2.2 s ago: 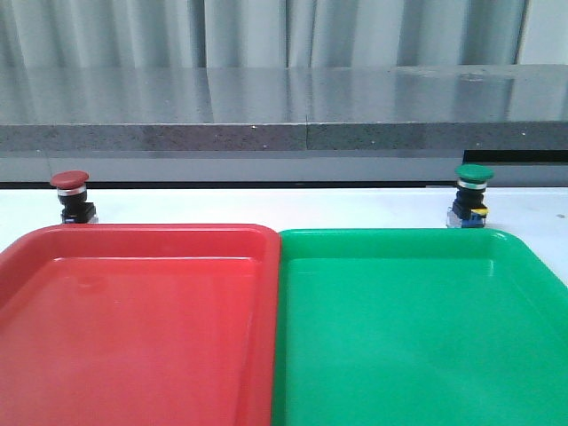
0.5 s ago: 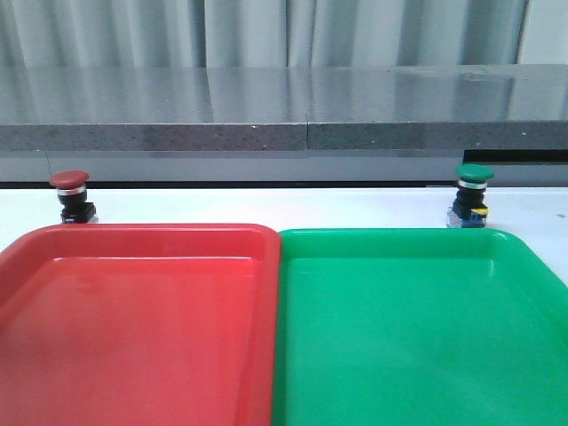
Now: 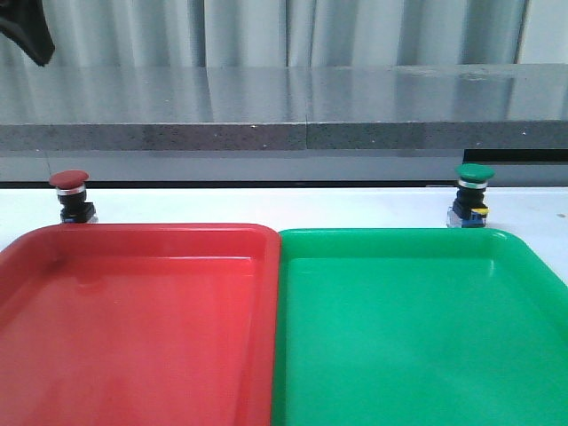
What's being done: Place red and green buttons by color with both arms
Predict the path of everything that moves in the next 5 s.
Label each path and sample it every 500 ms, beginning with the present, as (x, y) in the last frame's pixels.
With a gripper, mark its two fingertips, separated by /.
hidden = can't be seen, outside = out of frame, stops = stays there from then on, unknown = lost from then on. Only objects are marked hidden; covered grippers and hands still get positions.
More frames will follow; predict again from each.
red push button: (75, 199) (75, 199) (75, 199) (76, 199) (85, 164) (94, 129) (104, 165) (109, 230) (104, 267) (100, 279) (101, 278)
robot's left gripper: outside/(48, 76) (57, 169)/(111, 167) (62, 208)/(116, 207) (76, 206)/(104, 205) (81, 191)/(107, 190) (82, 121)/(111, 117) (99, 136)/(131, 131) (110, 248)/(146, 243) (100, 287)/(136, 282) (92, 296)/(144, 290) (93, 245)/(146, 237)

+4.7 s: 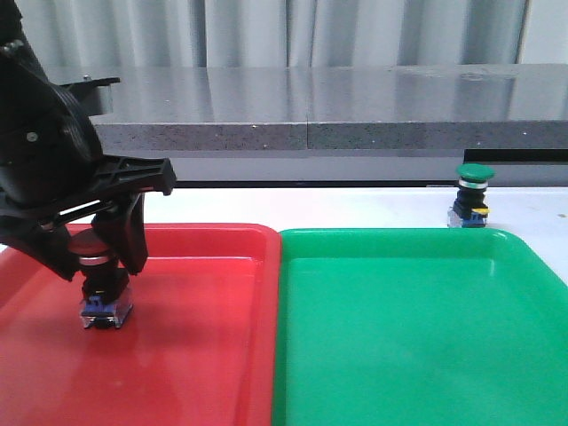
robot's left gripper: (94, 292)/(146, 286) (87, 195)/(140, 184) (37, 43)/(38, 43) outside outside stops

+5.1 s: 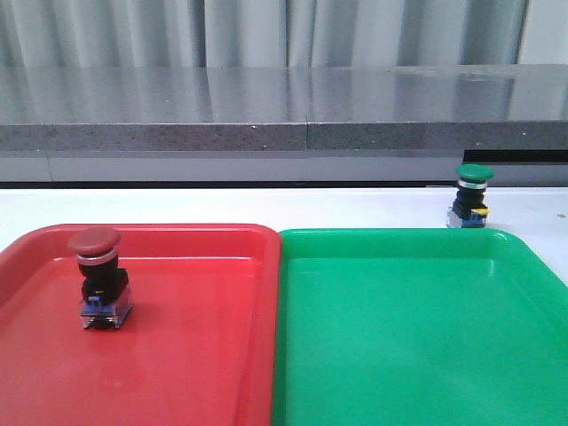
green push button: (471, 198) (471, 198) (471, 198) (471, 198) (471, 198) (471, 198) (445, 134) (417, 85) (394, 117) (429, 211) (436, 269)
robot's right gripper: outside outside (481, 119)/(545, 121) (441, 167)/(498, 169) (440, 198)/(490, 200) (449, 198)/(482, 199) (447, 117)/(481, 119) (381, 66)/(415, 70) (361, 107)/(402, 110) (394, 208)/(438, 213) (406, 261)/(451, 266)

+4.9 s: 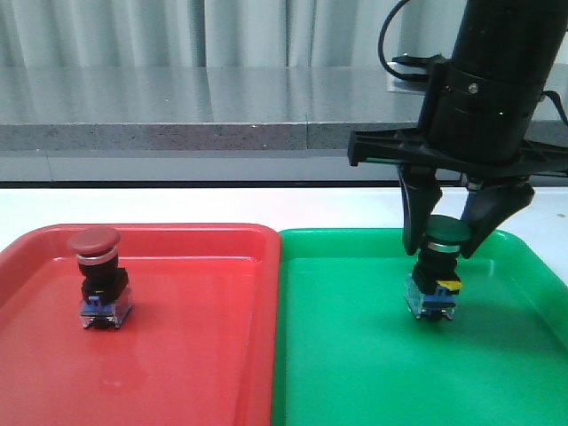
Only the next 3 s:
green push button: (438, 268) (432, 275) (429, 279) stops
robot's right gripper: (407, 259)/(452, 264) (382, 252)/(461, 262) (458, 109)/(466, 111) outside outside stops

